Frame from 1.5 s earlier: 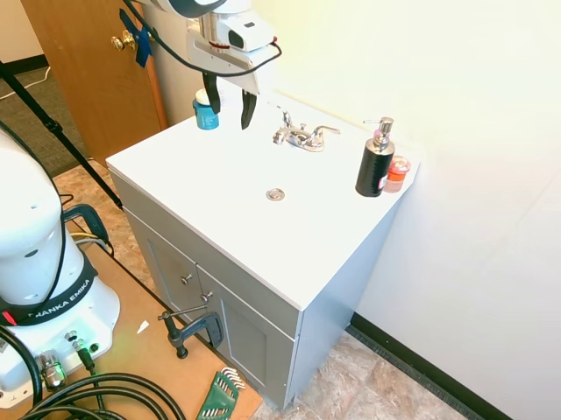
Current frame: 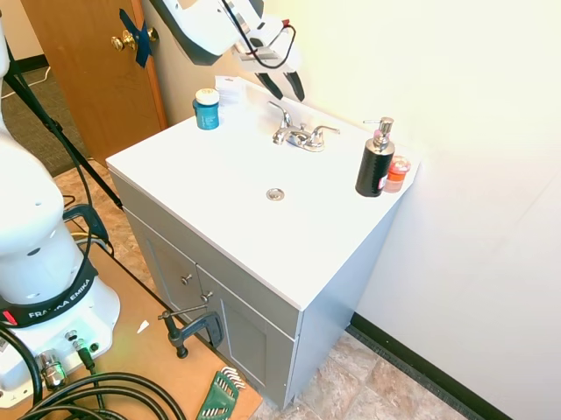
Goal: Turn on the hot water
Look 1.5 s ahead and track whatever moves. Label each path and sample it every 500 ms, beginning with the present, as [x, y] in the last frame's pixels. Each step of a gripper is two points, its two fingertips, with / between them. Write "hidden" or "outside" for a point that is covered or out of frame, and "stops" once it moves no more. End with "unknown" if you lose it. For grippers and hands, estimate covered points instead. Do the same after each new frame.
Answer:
gripper: [301, 96]/[281, 95] [297, 108]/[277, 105] [300, 130]/[280, 125] [290, 131]/[269, 125]

